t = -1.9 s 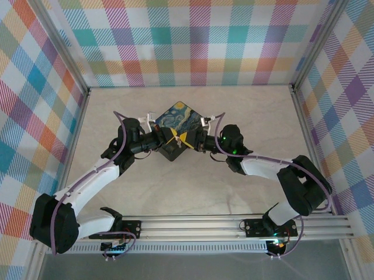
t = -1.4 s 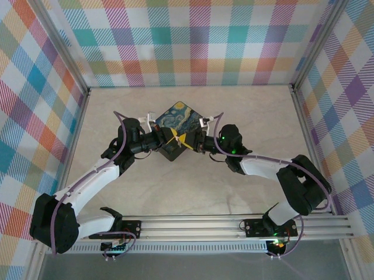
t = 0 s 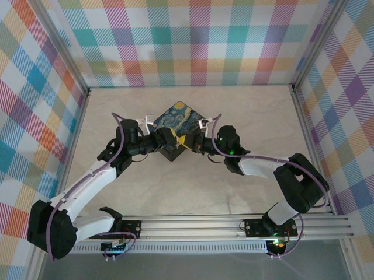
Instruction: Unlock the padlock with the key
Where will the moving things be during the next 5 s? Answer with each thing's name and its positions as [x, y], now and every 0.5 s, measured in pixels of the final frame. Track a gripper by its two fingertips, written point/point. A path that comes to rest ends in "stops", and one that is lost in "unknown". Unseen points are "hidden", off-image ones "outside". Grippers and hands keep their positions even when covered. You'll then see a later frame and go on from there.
black tin box with Starry Night lid: [178, 130] [178, 130] [178, 129] [178, 128] [180, 125] [181, 122] [181, 121] [181, 120] [181, 119] [181, 121] [180, 132]
silver keys on a ring: [177, 142] [194, 145] [197, 149] [200, 153] [205, 152] [210, 152] [215, 153] [217, 155] [217, 156] stops
robot's left gripper: [170, 137]/[175, 134] [156, 145]/[165, 140] [153, 149]/[164, 143] [151, 139]/[156, 136] [153, 123]/[158, 121] [159, 129]/[173, 125] [176, 149]/[189, 146] [182, 142]/[192, 139] [183, 139]/[188, 137] stops
robot's right gripper: [180, 139]/[180, 139] [196, 145]/[196, 145] [199, 151]/[199, 151] [199, 152]/[199, 152] [198, 152]/[198, 152] [206, 149]/[206, 149] [218, 153]/[218, 153] [220, 155]/[220, 155] stops

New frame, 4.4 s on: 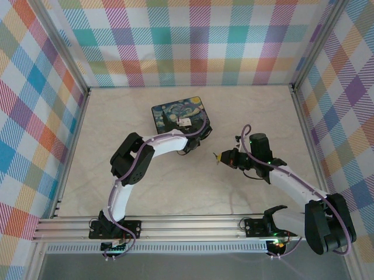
black tin box with Starry Night lid: [181, 119] [181, 130] [180, 140] [179, 151] [181, 150] [182, 149] [182, 145] [182, 145] [182, 146] [183, 147] [185, 148]
small metal padlock: hidden hidden hidden [179, 159] [182, 155] [184, 151] [183, 141] [182, 138] [183, 139] [184, 140] [187, 141]
silver keys on a ring: [217, 158] [217, 159] [218, 159] [219, 160] [220, 160] [221, 160] [221, 155] [206, 155] [201, 156] stops
robot's left gripper: [182, 140]/[187, 139] [183, 138]/[188, 138] [175, 149]/[180, 149] [177, 161]/[183, 160] [180, 161]/[188, 159] [179, 150]/[189, 146] [178, 139]/[187, 135] [170, 134]/[181, 132] [143, 118]/[159, 114] [152, 129]/[166, 124] [155, 135]/[168, 131]
robot's right gripper: [219, 158]/[219, 158] [219, 156]/[219, 156] [221, 156]/[221, 156] [221, 159]/[221, 159] [222, 162]/[222, 162] [222, 159]/[222, 159] [222, 153]/[222, 153] [208, 157]/[208, 157] [199, 155]/[199, 155] [200, 155]/[200, 155] [202, 159]/[202, 159]

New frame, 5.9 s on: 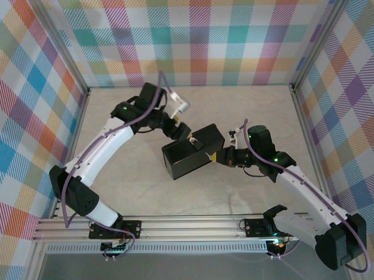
robot's left gripper: [179, 120]/[190, 132] [199, 130]/[195, 147] [202, 135]/[195, 148] [201, 139]/[195, 150] [200, 142]/[197, 148] [201, 142]/[198, 147] stops
robot's right gripper: [212, 158]/[212, 158] [213, 160]/[213, 160] [213, 155]/[213, 155] [212, 151]/[212, 151] stops

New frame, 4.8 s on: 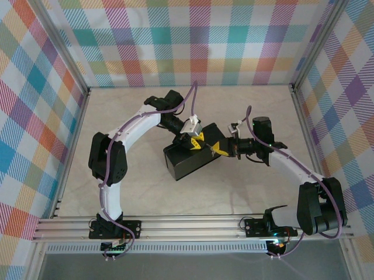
black tin box with Starry Night lid: [194, 151] [194, 151] [194, 151] [194, 151] [194, 151] [193, 151] [193, 150] [190, 148] [189, 147] [188, 145] [188, 143]
small metal padlock: [200, 143] [200, 143] [200, 143] [200, 143] [200, 143] [199, 142] [198, 141] [196, 139] [195, 137] [195, 135] [196, 133]
silver keys on a ring: [211, 149] [210, 150] [210, 151] [210, 151] [209, 150] [209, 150] [207, 149] [203, 148] [203, 145] [204, 141] [204, 138]
robot's left gripper: [202, 142]/[200, 147] [202, 142]/[200, 147] [202, 142]/[200, 147] [202, 142]/[200, 147] [202, 142]/[200, 147] [202, 142]/[200, 147] [202, 141]/[199, 146] [199, 139]/[197, 144] [198, 138]/[196, 143] [198, 134]/[197, 139] [198, 132]/[197, 137]
robot's right gripper: [213, 148]/[213, 148] [211, 150]/[211, 150] [212, 150]/[212, 150] [211, 150]/[211, 150] [211, 150]/[211, 150] [210, 149]/[210, 149] [207, 147]/[207, 147] [204, 145]/[204, 145] [203, 142]/[203, 142] [204, 137]/[204, 137] [203, 133]/[203, 133]

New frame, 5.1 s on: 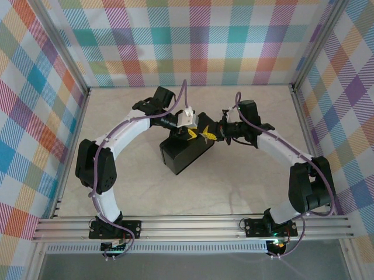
silver keys on a ring: [205, 137] [206, 138] [207, 143] [206, 154] [204, 165] [204, 170] [204, 170] [208, 170] [214, 170] [215, 146] [208, 135]
robot's left gripper: [197, 131]/[197, 136] [199, 132]/[199, 137] [201, 133]/[200, 138] [201, 133]/[200, 138] [200, 132]/[200, 141] [198, 102]/[201, 112] [175, 86]/[184, 92] [159, 102]/[169, 105] [173, 131]/[181, 133] [188, 133]/[197, 135] [195, 135]/[203, 137]
robot's right gripper: [203, 133]/[203, 133] [204, 133]/[205, 134] [206, 132]/[207, 134] [209, 131]/[210, 133] [221, 143]/[223, 146] [211, 168]/[217, 171] [203, 168]/[209, 169] [204, 168]/[206, 169] [216, 168]/[216, 168] [215, 147]/[215, 147] [209, 135]/[209, 135]

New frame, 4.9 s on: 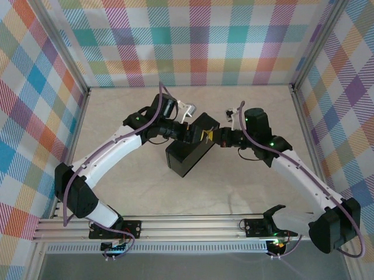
silver keys on a ring: [208, 135] [207, 138] [207, 138] [208, 141] [210, 143] [211, 145] [211, 145] [211, 143] stops
robot's left gripper: [194, 134]/[203, 137] [200, 131]/[207, 133] [205, 133]/[207, 134] [207, 134]/[207, 134] [209, 138]/[209, 138] [209, 139]/[209, 139] [210, 139]/[210, 139] [208, 137]/[209, 138] [201, 129]/[204, 131] [183, 121]/[191, 125] [191, 122]/[194, 133]
robot's right gripper: [210, 135]/[210, 135] [209, 137]/[209, 137] [209, 138]/[209, 138] [209, 139]/[212, 139] [216, 138]/[220, 139] [213, 141]/[215, 141] [212, 142]/[213, 141] [213, 142]/[213, 142] [213, 144]/[213, 144] [213, 143]/[213, 143] [212, 141]/[212, 141]

